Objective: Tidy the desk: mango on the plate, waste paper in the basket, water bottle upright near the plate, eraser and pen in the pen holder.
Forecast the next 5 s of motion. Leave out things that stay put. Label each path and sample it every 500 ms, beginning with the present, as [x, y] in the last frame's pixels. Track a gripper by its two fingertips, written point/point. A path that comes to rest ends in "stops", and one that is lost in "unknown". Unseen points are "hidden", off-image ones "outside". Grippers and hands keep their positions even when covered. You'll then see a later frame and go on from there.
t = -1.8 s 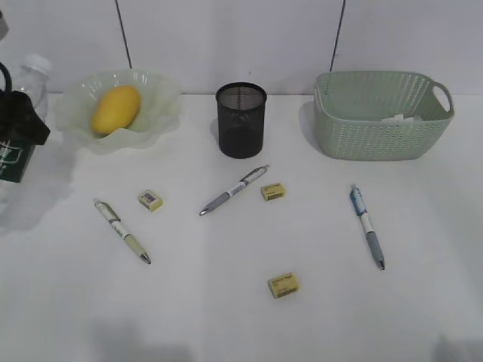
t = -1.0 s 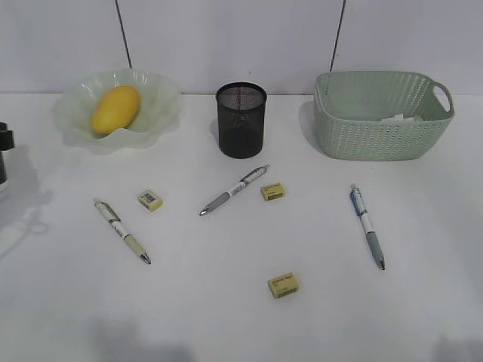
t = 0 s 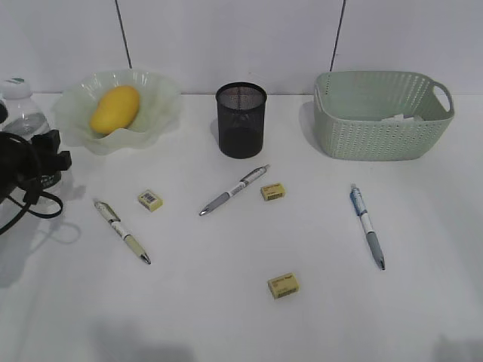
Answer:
robot's left gripper: [19, 135]/[55, 135] [22, 138]/[58, 138] [21, 140]/[59, 140] [22, 160]/[64, 158] [11, 177]/[54, 176] outside/[36, 165] outside/[19, 179] outside outside stops

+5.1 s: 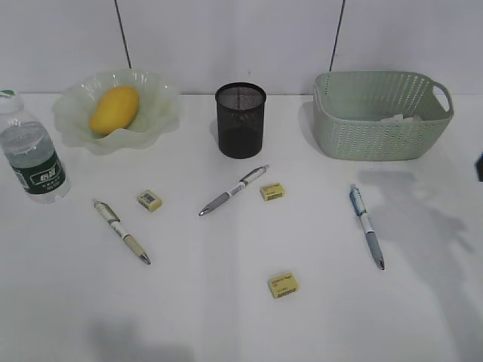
blue and white pen: [367, 227] [367, 227] [367, 227] [367, 227] [366, 220] [365, 212] [356, 190] [307, 93] [262, 12] [245, 39] [238, 70]
robot's right gripper: outside [399, 187]/[439, 185] [378, 207]/[410, 205] [349, 204]/[375, 201] [347, 217]/[371, 215] [354, 218]/[365, 218] [351, 183]/[360, 182] [297, 39]/[306, 39] outside [237, 29]/[245, 28] [236, 61]/[243, 59]

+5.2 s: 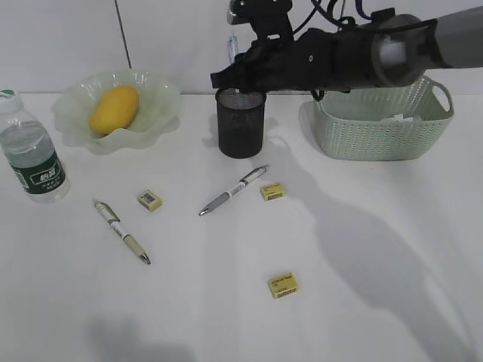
blue and white pen: [237, 81] [239, 102] [240, 112] stops
robot's left gripper: outside outside outside outside outside outside outside outside outside outside [27, 214]/[64, 201]
robot's right gripper: [235, 74]/[243, 72] [223, 81]/[253, 74] [234, 86]/[266, 73] [306, 118]/[341, 101] [375, 117]/[417, 96] [468, 240]/outside outside outside stops

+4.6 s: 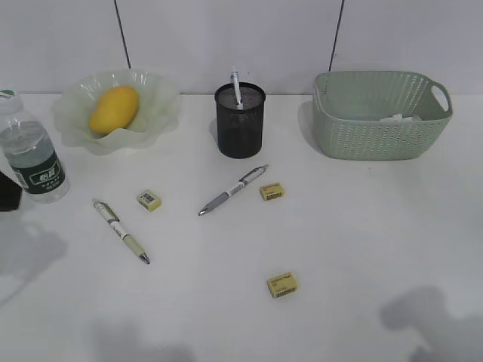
beige and white pen: [122, 232] [122, 232] [122, 232] [122, 232] [122, 232] [122, 232] [121, 234] [118, 217] [117, 173] [138, 86] [166, 13]
robot's left gripper: outside/[7, 198] [46, 218]/[84, 205] [83, 206]/[119, 192] [76, 211]/[110, 197] [95, 223]/[125, 208] [105, 230]/[131, 215] [112, 234]/[128, 225] [115, 231]/[122, 228] [110, 170]/[117, 166] [134, 78]/[140, 73] [158, 2]/outside

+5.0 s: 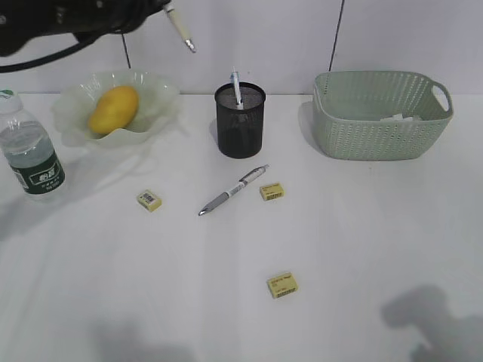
beige and white pen: [170, 11] [220, 47] [229, 60] [233, 84] [235, 110] stops
robot's left gripper: [162, 1]/outside [221, 37]/[227, 35] [228, 45]/[233, 44] [232, 73]/[238, 74] [228, 62]/[248, 66] [215, 13]/[240, 20] outside/[145, 6] [4, 94]/[42, 104] outside outside outside

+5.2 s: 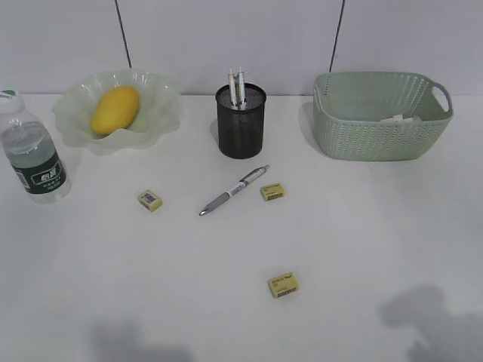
gray and white pen: [234, 190] [234, 190] [234, 190] [234, 190] [234, 190] [234, 190] [234, 190] [234, 190] [234, 191] [237, 192] [245, 193]
robot's right gripper: outside outside outside [373, 188]/[418, 181] [295, 157]/[334, 164] [237, 156]/[268, 175] [233, 166]/[257, 182] [232, 177]/[249, 189] [233, 184]/[245, 193] [232, 193]/[240, 199] [241, 192]/[248, 195]

